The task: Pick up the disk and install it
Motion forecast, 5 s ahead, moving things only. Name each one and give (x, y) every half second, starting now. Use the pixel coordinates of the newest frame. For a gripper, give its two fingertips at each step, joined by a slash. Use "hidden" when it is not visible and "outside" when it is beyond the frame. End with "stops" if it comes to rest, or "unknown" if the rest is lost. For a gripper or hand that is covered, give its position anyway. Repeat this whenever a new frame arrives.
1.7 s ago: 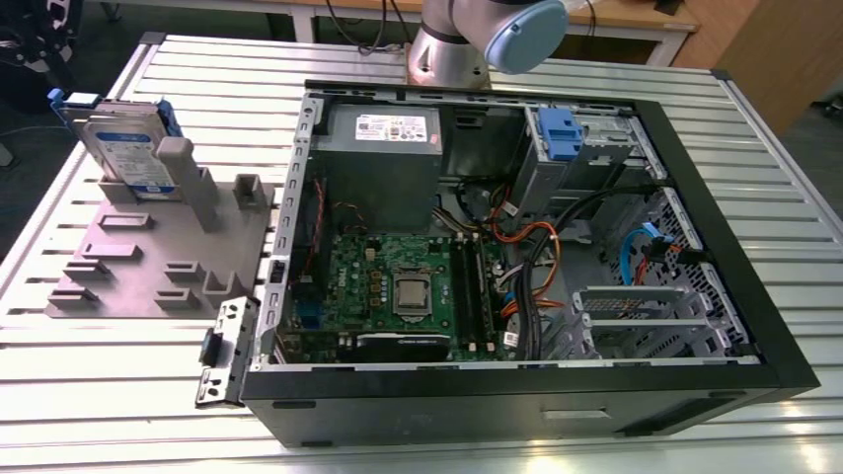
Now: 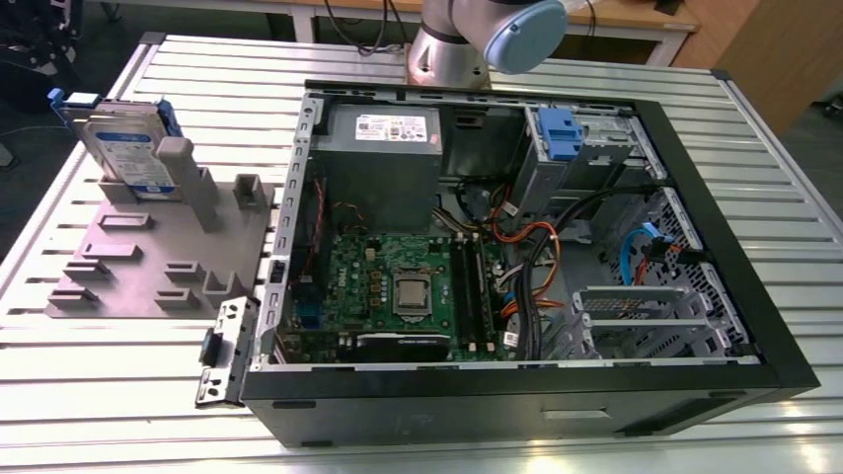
gripper: (79, 93)/(78, 93) (81, 93)/(81, 93) (82, 95)/(81, 96) (82, 96)/(81, 96) (82, 96)/(81, 96) (86, 92)/(78, 100) (88, 89)/(75, 102) (91, 85)/(71, 106) (96, 81)/(66, 111) stops

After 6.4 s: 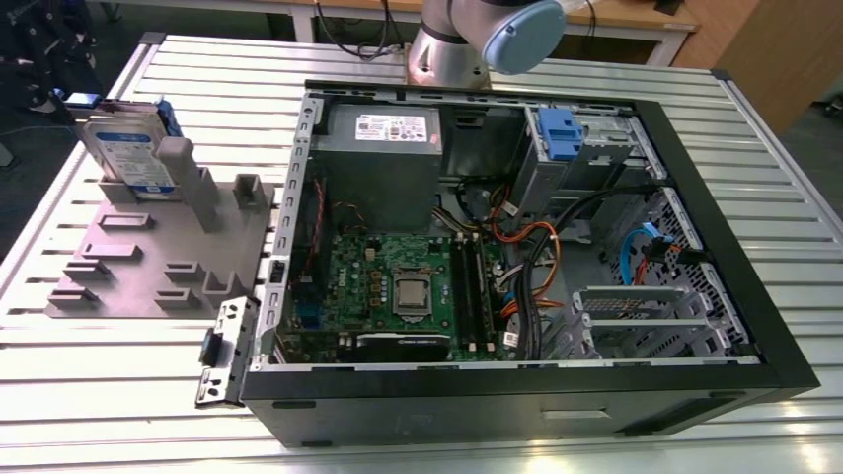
gripper: (99, 99)/(73, 130) (102, 104)/(78, 135) (102, 105)/(79, 136) (102, 105)/(79, 137) (102, 105)/(79, 137) (101, 109)/(82, 135) (102, 111)/(84, 137) (104, 116)/(90, 137) stops

